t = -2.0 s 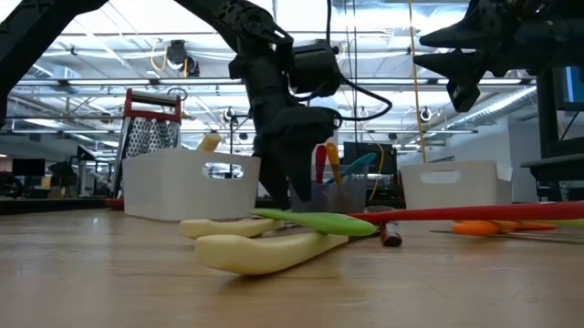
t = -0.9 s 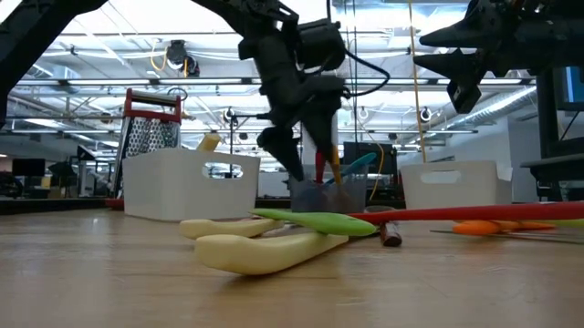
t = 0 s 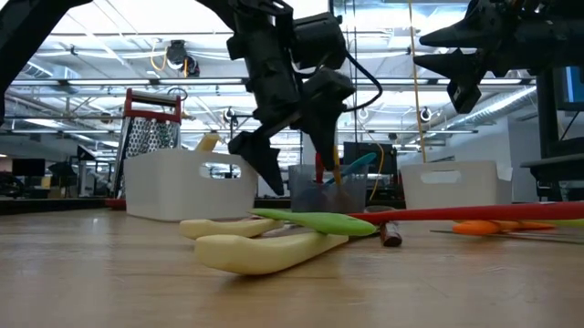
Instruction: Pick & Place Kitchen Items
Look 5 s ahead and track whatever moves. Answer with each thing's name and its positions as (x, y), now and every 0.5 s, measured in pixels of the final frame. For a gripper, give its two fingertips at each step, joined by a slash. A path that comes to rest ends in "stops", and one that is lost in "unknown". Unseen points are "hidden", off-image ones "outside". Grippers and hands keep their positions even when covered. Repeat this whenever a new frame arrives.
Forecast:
white plastic basket: (192, 185) (181, 185) (178, 185) (164, 186) (162, 186) (162, 186) (162, 186) (162, 186) (164, 183) (169, 176) (159, 184)
yellow-handled utensil: (190, 171) (182, 173) (180, 174) (175, 173) (174, 174) (174, 174) (174, 174) (172, 174) (174, 171) (183, 165) (163, 171)
robot's left gripper: (284, 198)/(331, 174) (272, 199)/(315, 192) (268, 200)/(316, 193) (277, 196)/(327, 185) (287, 205)/(340, 193) (278, 220)/(331, 213) (302, 204)/(357, 188) (259, 199)/(314, 195) (254, 215)/(311, 210) (270, 215)/(329, 204) (259, 212)/(316, 206)

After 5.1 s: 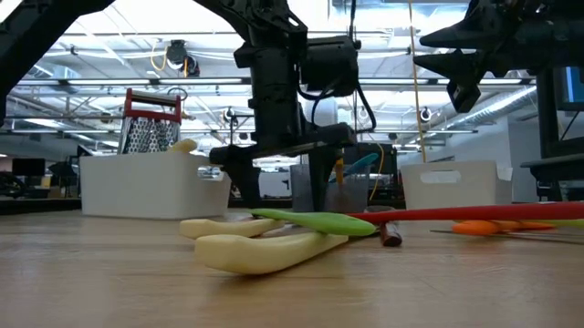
pink plastic knife: (287, 220) (287, 220) (287, 220) (281, 217) (267, 209) (252, 202) (245, 173) (266, 111) (335, 63) (337, 119) (336, 131)
green plastic knife: (314, 221) (314, 221) (314, 221) (317, 222) (325, 222) (333, 223) (339, 224) stops
cream-handled knife: (285, 251) (285, 251) (285, 251) (286, 251) (289, 254) (292, 256) stops
robot's left gripper: (261, 218)/(319, 212) (280, 222)/(340, 209) (296, 219)/(350, 204) (292, 217)/(343, 206) (293, 222)/(330, 219) (291, 229)/(306, 228) (293, 194)/(294, 194) (301, 114)/(302, 113) (339, 77)/(340, 76) (336, 137)/(337, 136) (330, 153)/(330, 153)

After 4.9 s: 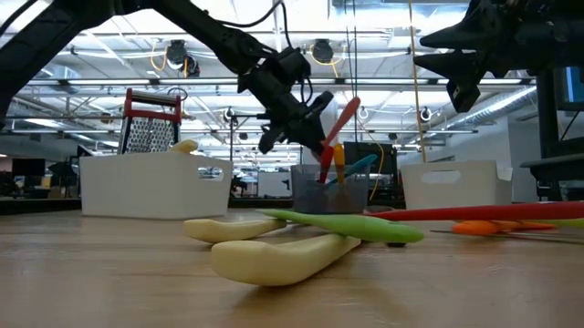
pink plastic knife: (336, 129) (339, 139) (340, 153) (342, 167) stops
robot's left gripper: (328, 151)/(328, 150) (327, 157)/(328, 156) (322, 163)/(326, 159) (316, 167)/(325, 159) (329, 126)/(340, 113) (350, 74)/(369, 51) (314, 75)/(344, 57) (316, 65)/(346, 46) (324, 157)/(365, 137) (298, 209)/(343, 192) (301, 245)/(348, 227)
robot's right gripper: (419, 55)/(414, 70) (419, 55)/(414, 70) (419, 54)/(414, 70) (419, 54)/(414, 70) (420, 57)/(414, 72) (420, 60)/(414, 75) (420, 64)/(415, 78) (421, 68)/(416, 82) (423, 80)/(418, 93) (425, 88)/(420, 100) (425, 89)/(420, 102)

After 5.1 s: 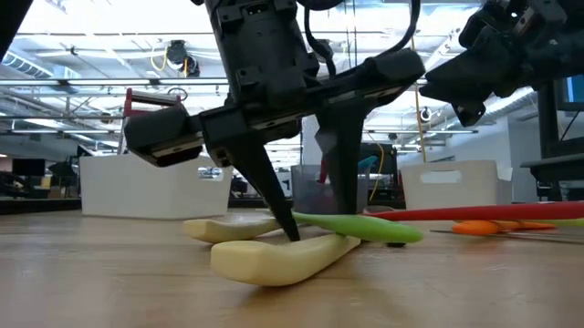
green plastic knife: (342, 225) (342, 225) (321, 223) (334, 214) (353, 163) (373, 84) (410, 34) (406, 58) (372, 96) (342, 118) (330, 134)
cream-handled knife: (250, 229) (250, 229) (234, 230) stops
cream-handled knife: (296, 257) (296, 257) (258, 257) (263, 255) (269, 251) stops
robot's left gripper: (311, 243)/(360, 224) (291, 273)/(335, 258) (305, 266)/(310, 264) (307, 227)/(309, 226) (341, 206)/(343, 205) (369, 65)/(370, 64) (422, 22)/(423, 20) (418, 48)/(419, 47) (388, 95)/(389, 94) (350, 123)/(351, 123) (336, 146)/(336, 146)
robot's right gripper: (425, 89)/(420, 102) (425, 89)/(420, 102) (426, 90)/(421, 103) (426, 90)/(421, 103) (426, 90)/(421, 103) (444, 79)/(434, 95) (454, 72)/(441, 88) (453, 89)/(444, 106) (436, 86)/(430, 102) stops

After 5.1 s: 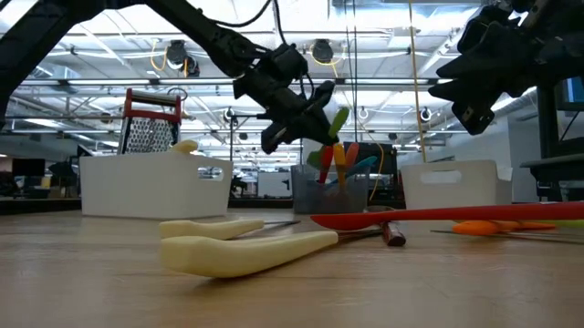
green plastic knife: (328, 138) (324, 145) (328, 147) (333, 159) (335, 169) (336, 175) stops
robot's left gripper: (338, 142)/(338, 141) (333, 148)/(333, 147) (337, 150)/(337, 150) (337, 158)/(339, 156) (333, 165)/(340, 156) (334, 129)/(344, 114) (345, 47)/(353, 27) (354, 20)/outside (334, 34)/(351, 6) (281, 58)/(298, 37) (222, 33)/outside
robot's right gripper: (437, 86)/(430, 102) (437, 86)/(430, 102) (437, 86)/(430, 102) (438, 89)/(431, 105) (439, 91)/(432, 106) (439, 93)/(433, 108) (439, 93)/(432, 108) (438, 89)/(431, 104) (463, 73)/(450, 90) (450, 49)/(437, 67) (420, 56)/(414, 72)

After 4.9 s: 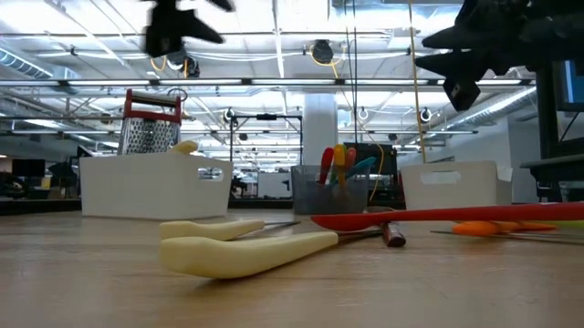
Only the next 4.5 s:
cream-handled knife: (229, 229) (229, 229) (229, 229) (229, 229) (229, 229) (229, 229) (229, 229) (227, 228) (224, 228) (240, 188)
robot's left gripper: (233, 39)/(241, 9) (206, 13)/outside (216, 56)/(225, 14) (251, 116)/(281, 86) (237, 186)/(280, 163) (215, 228)/(258, 214) (190, 252)/(231, 243) (191, 255)/(231, 245) (210, 247)/(220, 245) (233, 196)/(242, 192)
robot's right gripper: (424, 56)/(417, 72) (419, 63)/(414, 78) (413, 72)/(410, 86) (413, 74)/(410, 87) (414, 75)/(411, 88) (416, 83)/(413, 95) stops

